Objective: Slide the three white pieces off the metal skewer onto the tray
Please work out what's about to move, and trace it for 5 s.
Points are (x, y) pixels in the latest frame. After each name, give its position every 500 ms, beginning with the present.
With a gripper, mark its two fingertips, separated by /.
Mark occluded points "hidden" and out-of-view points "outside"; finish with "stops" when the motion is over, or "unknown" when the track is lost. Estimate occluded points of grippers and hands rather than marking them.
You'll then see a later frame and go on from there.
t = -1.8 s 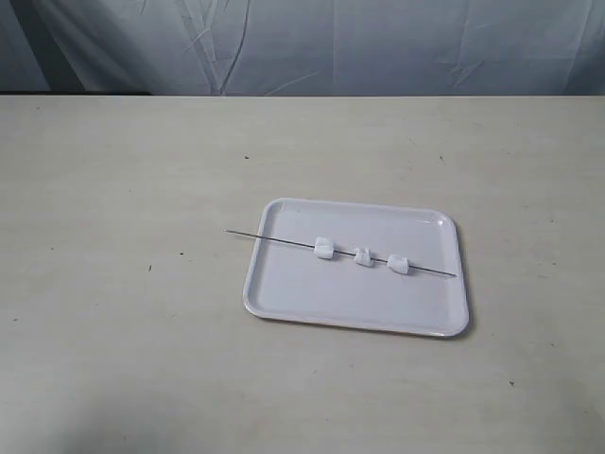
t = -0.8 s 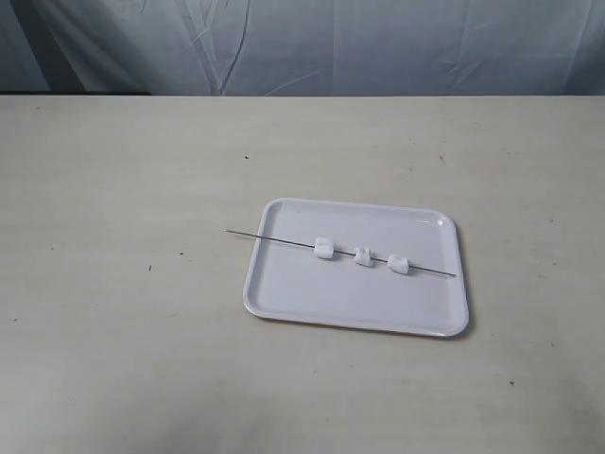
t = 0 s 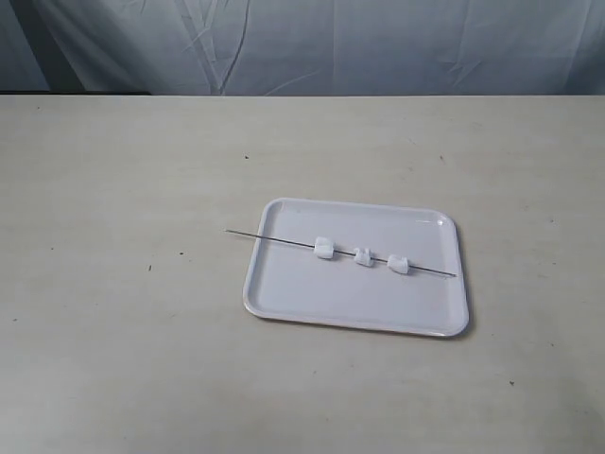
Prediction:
metal skewer: (341, 253) (341, 253) (341, 253) (341, 253) (341, 253) (341, 253) (341, 253) (341, 253) (331, 218) (336, 163) (330, 130)
soft white piece: (398, 264) (398, 264) (398, 264) (398, 264) (398, 264) (398, 264) (398, 264) (398, 264) (389, 208) (401, 123) (406, 67)
soft white piece: (363, 256) (363, 256) (363, 256) (363, 256) (363, 256) (363, 256) (363, 256) (363, 256) (358, 211) (372, 140) (371, 92)
soft white piece: (324, 248) (324, 248) (324, 248) (324, 248) (324, 248) (324, 248) (324, 248) (324, 248) (322, 215) (336, 160) (332, 124)
robot's left gripper: outside outside (75, 144)/(75, 145) (183, 187)/(184, 187) (257, 205)/(257, 205) (276, 200)/(282, 211) (295, 205)/(304, 228) (287, 231)/(297, 257) (292, 242)/(293, 243) (327, 187)/(328, 187) (302, 137)/(304, 137)

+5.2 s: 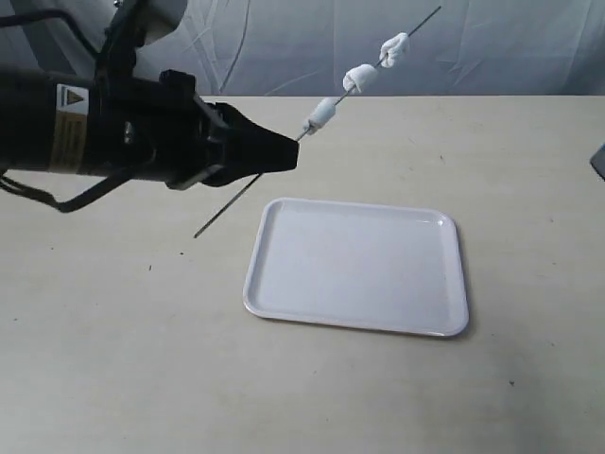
metal skewer: (318, 122) (298, 201) (306, 204) (316, 203) (327, 201) (327, 192) (327, 195) (331, 192) (337, 188) (335, 185) (332, 178)
soft white piece: (394, 49) (382, 135) (390, 136) (395, 124) (399, 108) (398, 99) (396, 99) (395, 94) (399, 90) (397, 86) (393, 82)
soft white piece: (359, 78) (343, 164) (350, 166) (360, 155) (370, 140) (369, 133) (367, 137) (367, 134) (371, 130) (369, 127) (366, 120)
soft white piece: (320, 115) (297, 199) (303, 201) (317, 194) (334, 185) (334, 178) (331, 183) (334, 181) (341, 176) (338, 174) (336, 165)
robot's left gripper: (297, 155)/(299, 156) (268, 232)/(270, 234) (279, 241)/(280, 243) (303, 232)/(304, 232) (320, 230)/(322, 230) (320, 219)/(322, 218) (314, 218)/(315, 218) (320, 245)/(321, 245) (316, 251)/(318, 250) (305, 254)/(306, 254) (309, 239)/(310, 239)
robot's right gripper: (593, 148)/(593, 148) (472, 205)/(472, 205) (403, 180)/(419, 189) (397, 135)/(409, 144) (397, 87)/(411, 110) (392, 98)/(403, 126) (395, 106)/(398, 115) (392, 86)/(396, 93) (396, 85)/(400, 91) (390, 78)/(407, 103) (393, 81)/(406, 100)

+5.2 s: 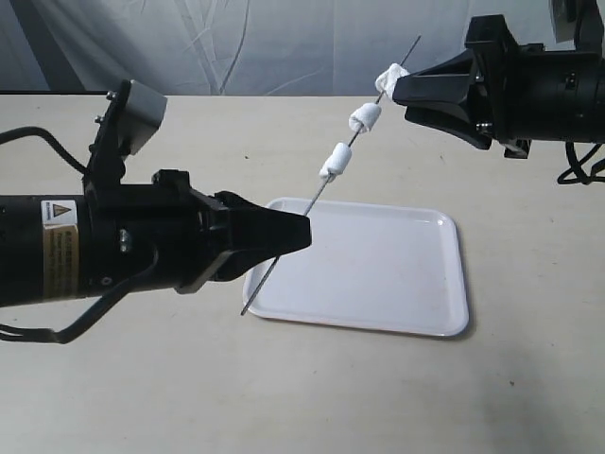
metal skewer: (331, 175) (331, 172) (319, 193) (299, 230) (286, 245) (284, 222) (290, 218) (295, 211) (298, 209) (313, 233) (320, 230)
soft white piece: (391, 80) (389, 76) (397, 96) (412, 134) (394, 249) (377, 308) stops
soft white piece: (365, 117) (362, 114) (348, 134) (325, 169) (311, 183) (303, 162) (307, 158) (313, 150) (317, 145) (348, 115) (369, 113)
soft white piece: (336, 162) (334, 160) (322, 180) (303, 214) (291, 228) (287, 207) (292, 202) (298, 195) (302, 191) (319, 215) (325, 215)
robot's left gripper: (313, 231)/(315, 231) (313, 231)/(315, 230) (316, 236)/(318, 235) (288, 328)/(289, 328) (278, 302)/(279, 302) (278, 271)/(280, 271) (284, 275)/(286, 275) (296, 263)/(298, 263) (298, 264)/(299, 263) (312, 285)/(314, 285) (320, 321)/(321, 320)
robot's right gripper: (390, 90)/(402, 111) (379, 79)/(388, 103) (393, 70)/(394, 71) (427, 77)/(428, 78) (411, 187)/(426, 195) (359, 148)/(371, 163) (308, 142)/(324, 160) (310, 142)/(325, 157) (321, 149)/(322, 150) (344, 113)/(345, 113) (382, 97)/(383, 98)

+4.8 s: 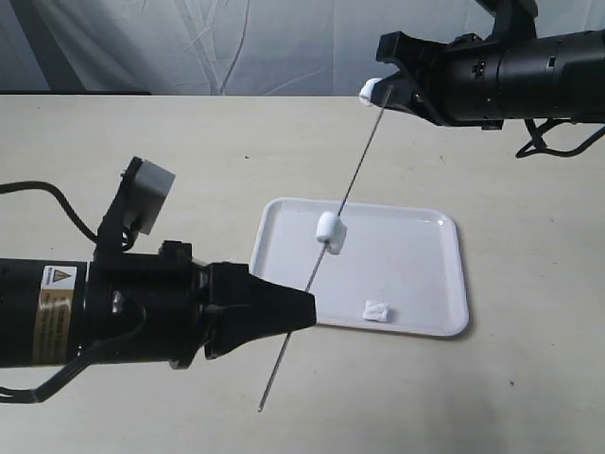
metal skewer: (325, 249) (312, 203) (298, 157) (285, 112) (292, 108) (298, 105) (299, 103) (301, 100) (308, 112) (308, 120) (310, 160)
soft white piece: (372, 92) (366, 144) (360, 197) (354, 250) stops
soft white piece: (331, 232) (315, 189) (299, 146) (284, 103) (290, 90) (296, 78) (299, 73) (302, 68) (311, 77) (313, 81) (346, 81)
robot's left gripper: (320, 311)/(322, 310) (283, 302)/(284, 302) (288, 261)/(289, 261) (302, 170)/(303, 168) (310, 147)/(311, 145) (314, 151)/(315, 150) (313, 147)/(314, 145) (317, 140)/(318, 138) (324, 149)/(325, 147) (326, 164)/(327, 162) (347, 248)/(348, 246)
robot's right gripper: (370, 98)/(370, 98) (380, 142)/(380, 143) (324, 163)/(349, 179) (311, 155)/(326, 167) (286, 108)/(300, 128) (287, 87)/(298, 107) (313, 70)/(319, 86) (310, 61)/(318, 88) (311, 65)/(317, 84) (314, 74)/(315, 76) (324, 65)/(325, 67)

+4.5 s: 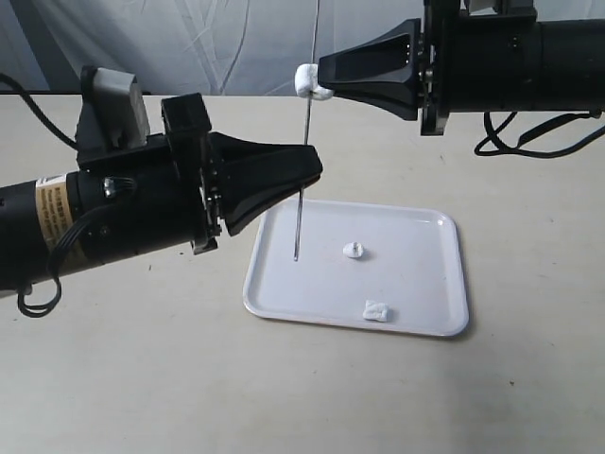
metal skewer: (308, 120) (310, 160) (312, 200) (277, 202) (248, 211) (286, 211) (301, 244) (326, 256) (354, 255) stops
soft white piece: (313, 81) (346, 81) (378, 81) (381, 234) (379, 296) stops
robot's left gripper: (326, 164)/(327, 162) (347, 248)/(348, 246) (360, 287)/(360, 286) (286, 266)/(288, 265) (273, 299)/(275, 299) (304, 238)/(305, 237) (305, 276)/(306, 275) (302, 293)/(313, 283) (235, 216)/(235, 216) (85, 209)/(85, 209) (13, 216)/(13, 216)
robot's right gripper: (314, 74)/(315, 76) (324, 65)/(325, 67) (372, 7)/(373, 8) (395, 172)/(410, 173) (426, 121)/(461, 123) (455, 118)/(492, 115) (505, 97)/(542, 87) (499, 100)/(534, 91) (585, 75)/(586, 74) outside outside

